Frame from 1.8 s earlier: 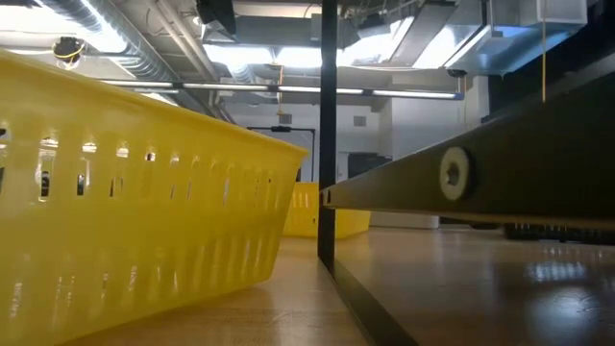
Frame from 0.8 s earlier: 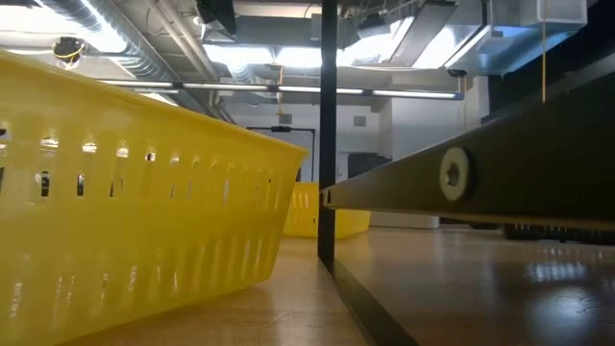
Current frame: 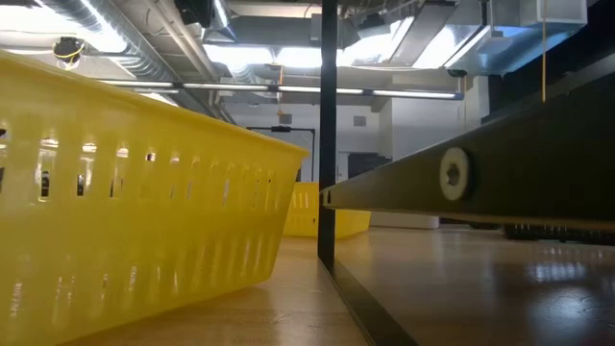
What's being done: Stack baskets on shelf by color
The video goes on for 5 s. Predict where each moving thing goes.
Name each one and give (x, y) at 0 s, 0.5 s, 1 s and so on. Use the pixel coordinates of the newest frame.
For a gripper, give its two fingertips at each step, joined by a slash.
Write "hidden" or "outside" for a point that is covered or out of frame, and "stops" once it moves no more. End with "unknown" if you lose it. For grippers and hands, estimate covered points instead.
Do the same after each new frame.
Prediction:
black slotted basket: (569, 209) (569, 209) (569, 209) (569, 209) (567, 208) (563, 208) (559, 208) hidden (538, 63) (550, 52) (569, 45)
left gripper: (206, 27)/(211, 25) (217, 24)/(223, 22) (221, 23)/(227, 21) (224, 23)/(230, 21) stops
right gripper: outside (468, 14)/(475, 13) (475, 90)/(483, 88) (489, 160)/(501, 157) (500, 198)/(515, 196) (495, 201)/(507, 200) (491, 204)/(498, 203) (482, 188)/(488, 187) (462, 113)/(468, 111) (461, 59)/(467, 58) (475, 57)/(481, 55)

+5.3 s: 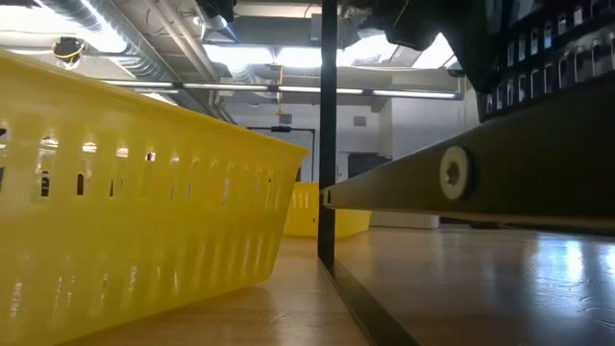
black slotted basket: (577, 69) (584, 82) (580, 115) (581, 115) (585, 115) hidden hidden hidden hidden hidden hidden
right gripper: (480, 92)/(487, 90) (488, 88)/(498, 86) (463, 82)/(485, 83) (417, 109)/(436, 118) (461, 106)/(483, 119) (464, 70)/(481, 78) (467, 34)/(479, 37) (470, 5)/(478, 4) outside outside outside

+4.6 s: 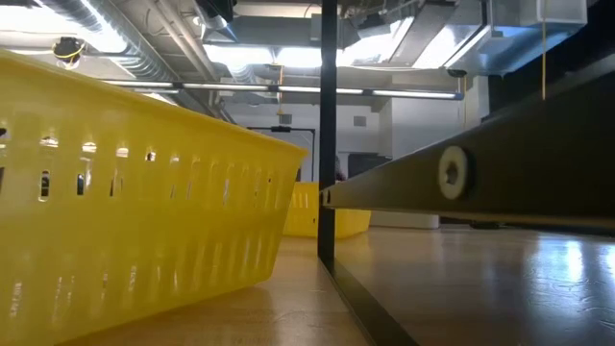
yellow slotted basket: (322, 209) (322, 209) (322, 209) (322, 209) (322, 209) (322, 209) (322, 209) (322, 209) (322, 208) (321, 204) (312, 186)
left gripper: (228, 23)/(233, 21) (228, 23)/(233, 21) (228, 23)/(233, 21) (223, 22)/(228, 20) (232, 53)/(238, 49) (247, 105)/(255, 99) (258, 158)/(271, 150) (266, 195)/(282, 188) (271, 202)/(280, 198) (275, 202)/(280, 201) (276, 195)/(281, 193)

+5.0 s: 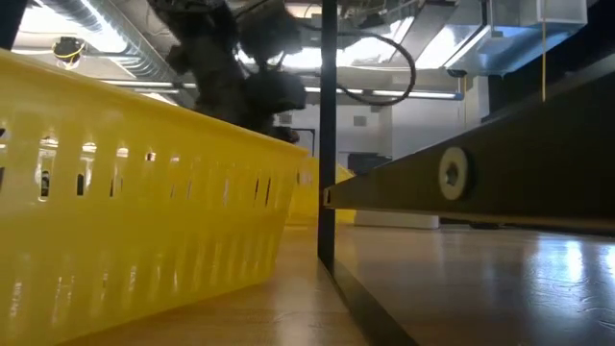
yellow slotted basket: (311, 190) (321, 128) (331, 76) (342, 59) (353, 43) (356, 39) (356, 41) (359, 41) (362, 40) (359, 53) (361, 61)
left gripper: (275, 198)/(280, 196) (289, 147)/(293, 145) (302, 104)/(306, 101) (312, 92)/(316, 90) (323, 81)/(326, 78) (327, 76)/(331, 73) (328, 76)/(332, 73) (333, 72)/(337, 70) (336, 69)/(341, 66) (331, 52)/(348, 53) (318, 32)/(340, 31)
right gripper: outside outside outside outside (383, 15)/(397, 12) (380, 25)/(388, 21) (378, 31)/(383, 28) (379, 32)/(383, 29) (379, 32)/(383, 29) (376, 39)/(381, 37) (377, 45)/(381, 43)

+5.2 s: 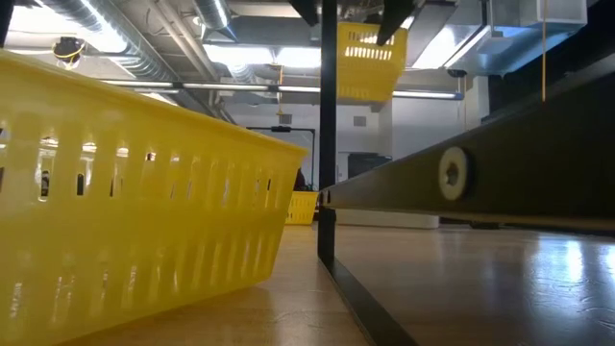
yellow slotted basket: (364, 61) (387, 58) (430, 0) (471, 2) (485, 5) (500, 53) (500, 58) (500, 56) (490, 82) (492, 82) (485, 91)
right gripper: (379, 45)/(383, 43) (397, 42)/(402, 40) outside outside outside outside outside outside (514, 40)/(524, 38) (509, 24)/(533, 21) outside

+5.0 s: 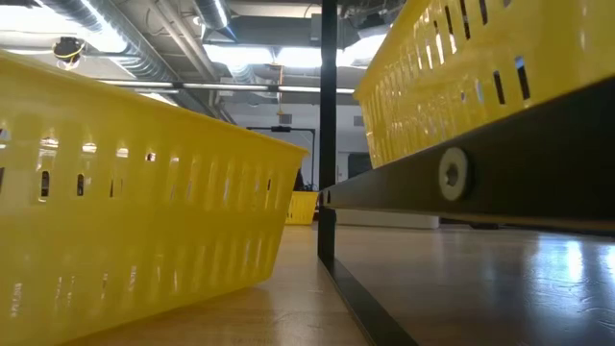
white basket: (387, 206) (387, 206) (387, 206) (387, 206) (387, 206) (387, 206) (407, 202) (402, 175) (432, 104) (473, 72) hidden
right gripper: outside outside outside (444, 159)/(457, 157) (432, 187)/(450, 185) (432, 200)/(438, 199) (450, 198)/(455, 197) (440, 168)/(446, 167) (463, 88)/(469, 87) (495, 48)/(501, 47) outside

